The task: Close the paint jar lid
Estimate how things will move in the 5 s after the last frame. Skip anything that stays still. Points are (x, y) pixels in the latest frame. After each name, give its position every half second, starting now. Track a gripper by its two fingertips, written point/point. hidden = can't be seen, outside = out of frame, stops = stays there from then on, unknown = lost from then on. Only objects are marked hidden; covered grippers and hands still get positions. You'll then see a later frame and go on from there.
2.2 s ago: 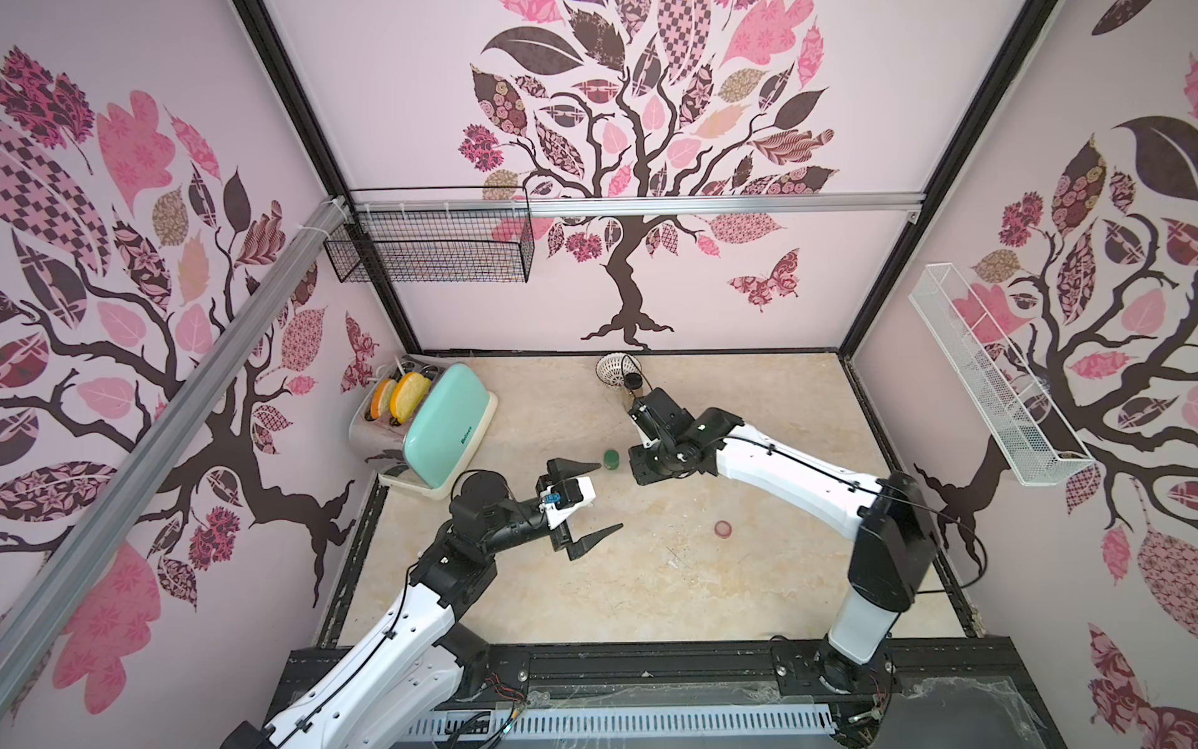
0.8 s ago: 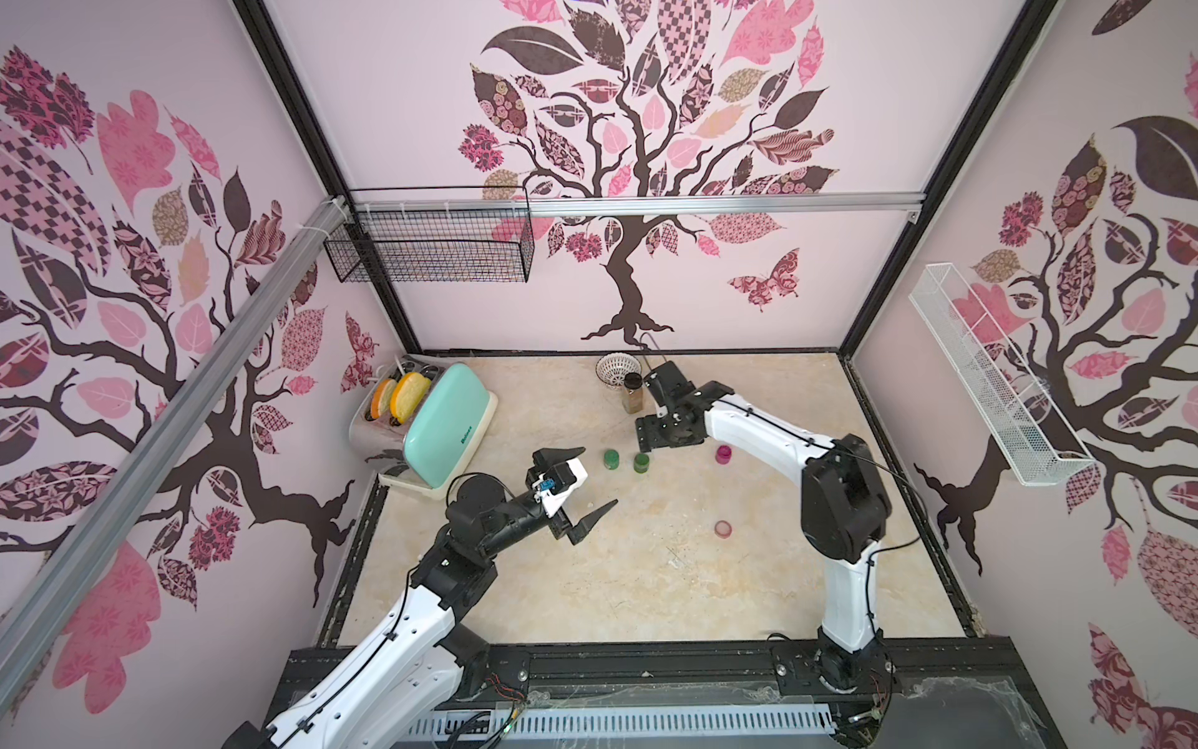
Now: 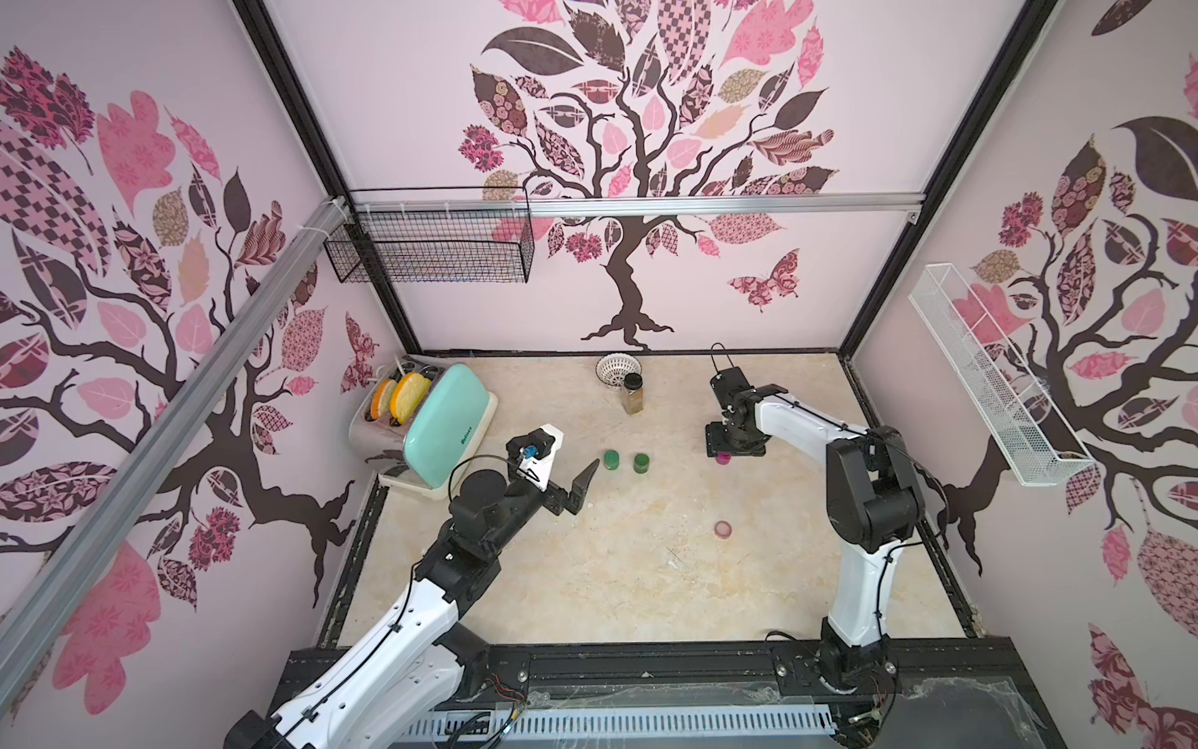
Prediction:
robot's left gripper: (553, 431)/(597, 460) (547, 431)/(592, 456) (547, 431)/(592, 457) (547, 433)/(592, 455) (577, 444)/(613, 485) (601, 461)/(625, 507) (607, 468)/(624, 503) (607, 472)/(622, 502) stops
robot's right gripper: (714, 450)/(745, 450) (717, 454)/(737, 454) (716, 454)/(732, 454) (715, 450)/(729, 450) (682, 440)/(697, 438) (636, 478)/(651, 474) (608, 481)/(623, 476) (604, 487)/(619, 482) (599, 488)/(614, 483) (596, 488)/(618, 482) (613, 461)/(649, 450)

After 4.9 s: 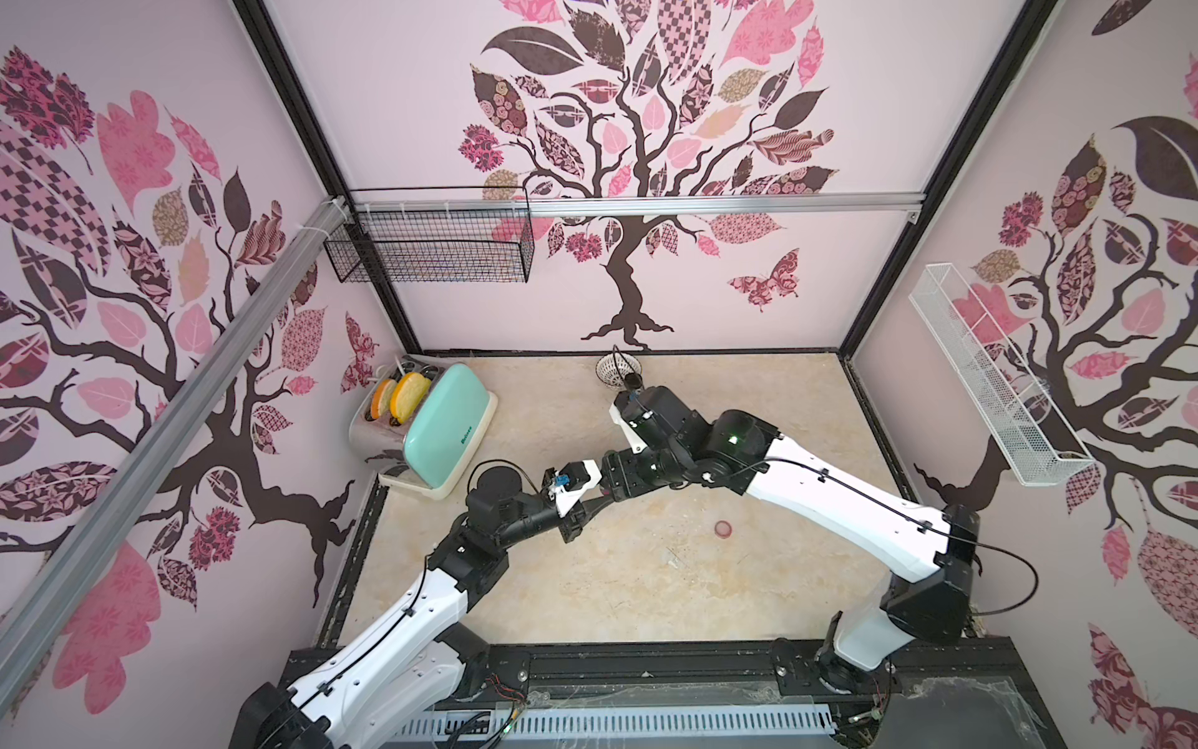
robot's right gripper: (602, 477)/(636, 466) (685, 439)/(725, 436) (702, 493)/(737, 490) (709, 517)/(740, 513) (711, 526)/(733, 524) (714, 530)/(732, 528) (715, 527)/(730, 526) (675, 467)/(688, 466) (633, 483)/(645, 480) (627, 495)/(640, 492) (618, 502)/(631, 498)

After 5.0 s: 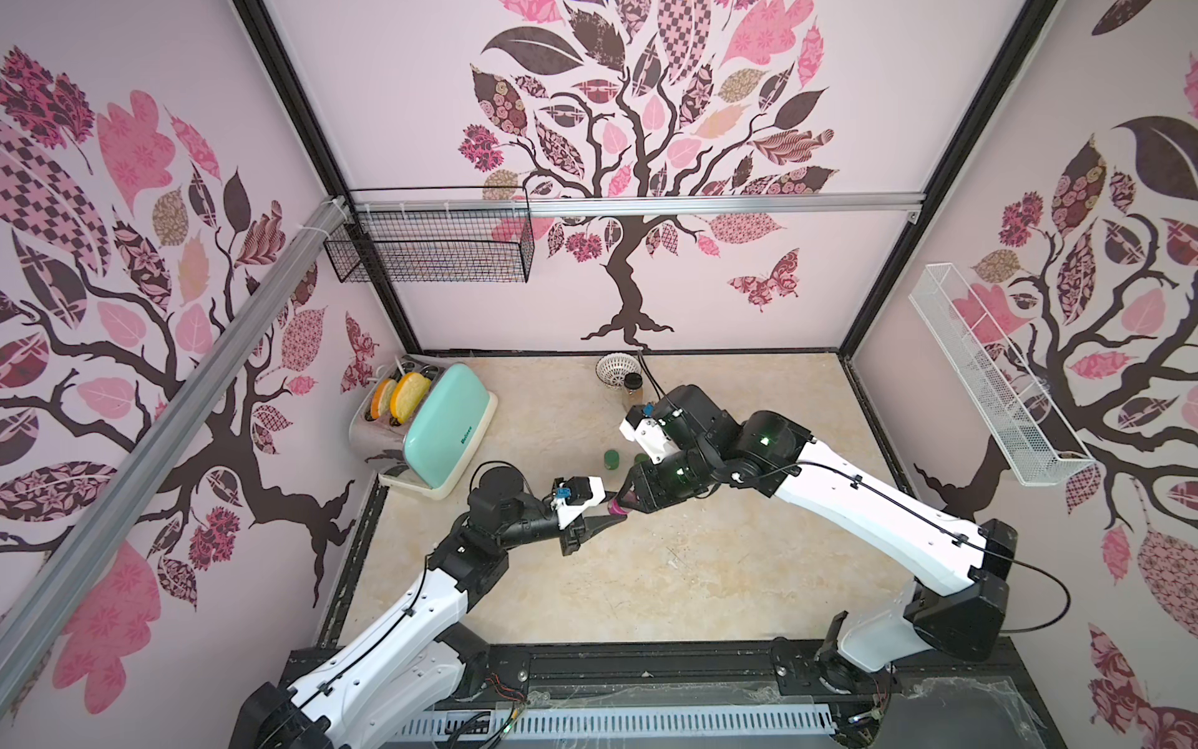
robot's right gripper: (618, 502)/(631, 498) (616, 504)/(631, 499) (611, 506)/(629, 499) (603, 497)/(633, 487) (636, 480)/(668, 471) (624, 496)/(653, 488) (621, 496)/(651, 487) (650, 501)/(668, 466) (648, 535)/(647, 495) (638, 540)/(634, 506) (635, 531)/(632, 513)

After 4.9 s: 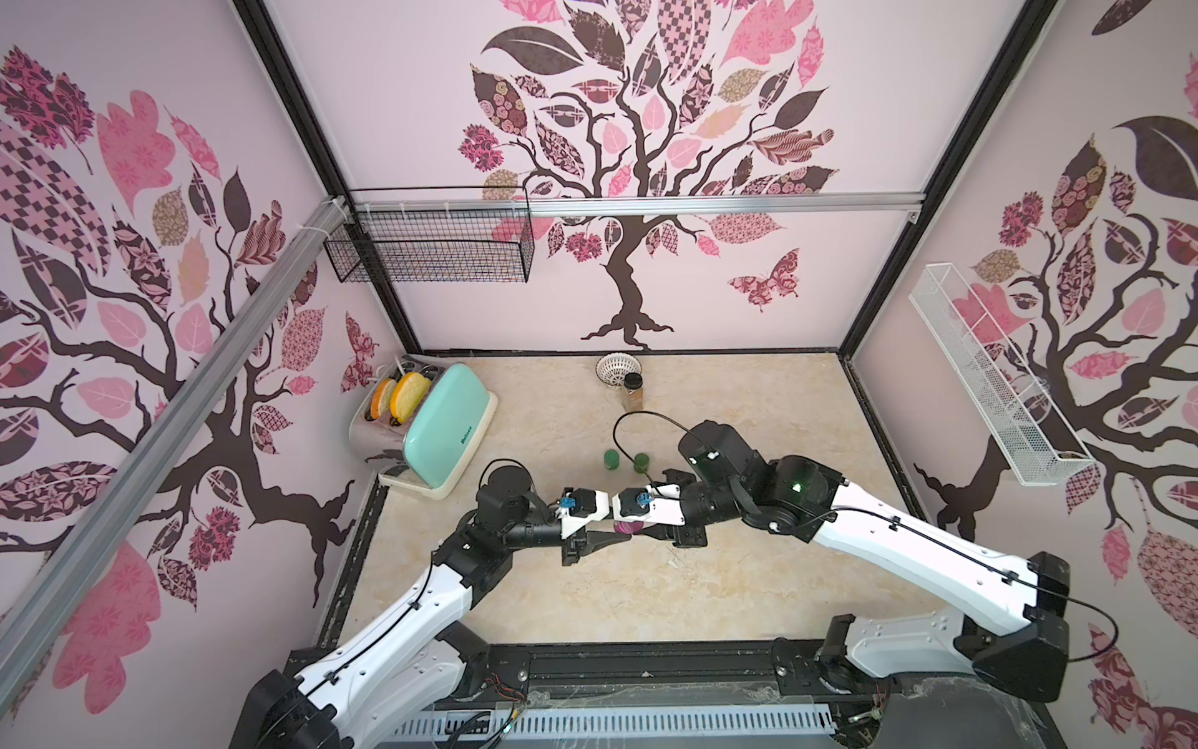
robot's right gripper: (635, 533)/(632, 511) (633, 531)/(631, 513) (629, 530)/(631, 513) (619, 530)/(630, 518) (615, 530)/(631, 521) (615, 501)/(642, 479) (640, 554)/(638, 503) (632, 550)/(625, 514) (633, 542)/(628, 510) (632, 537)/(630, 518) (620, 523)/(628, 509)

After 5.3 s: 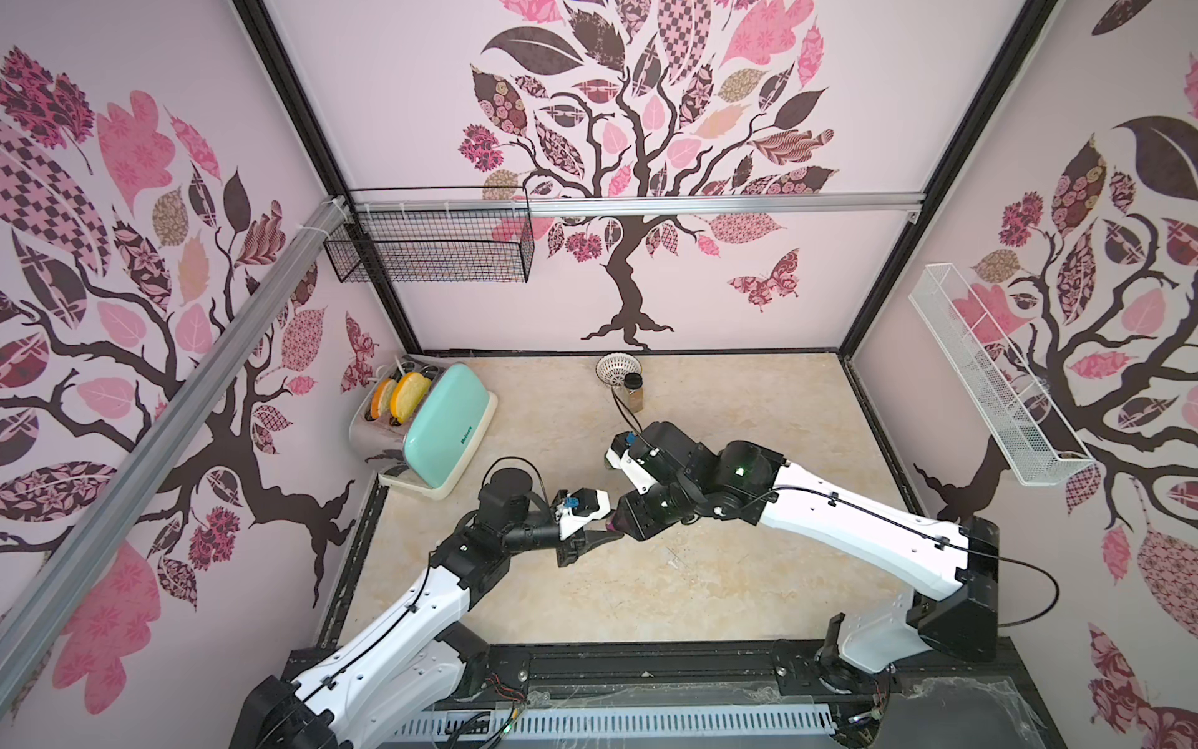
robot's right gripper: (613, 525)/(626, 518) (610, 525)/(625, 526) (620, 501)/(648, 482) (628, 535)/(636, 498) (630, 543)/(631, 516) (629, 537)/(631, 520) (612, 528)/(627, 524) (610, 525)/(625, 528) (627, 505)/(655, 488) (644, 549)/(648, 500) (633, 553)/(630, 515)

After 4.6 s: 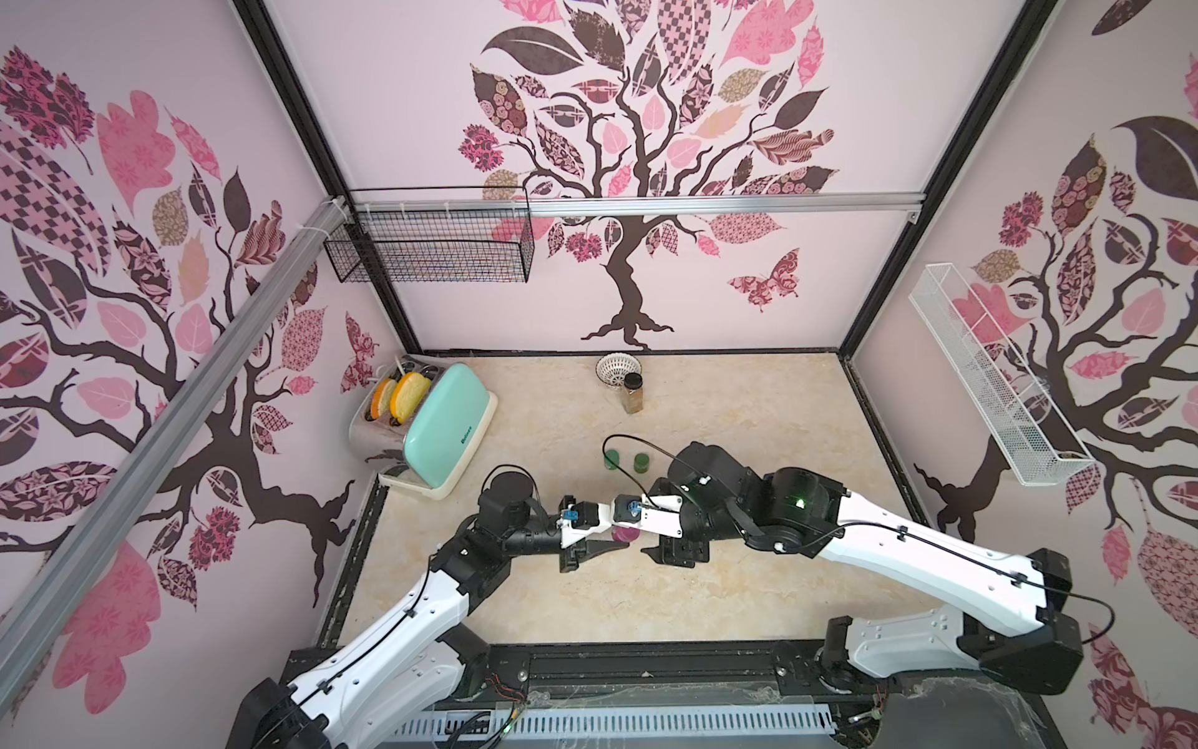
robot's right gripper: (643, 551)/(644, 505) (633, 552)/(630, 517) (628, 539)/(627, 509) (624, 537)/(625, 508) (626, 535)/(627, 508) (625, 532)/(626, 514) (611, 517)/(622, 509) (604, 514)/(618, 521) (611, 504)/(634, 508) (637, 519)/(650, 485) (643, 546)/(641, 509)

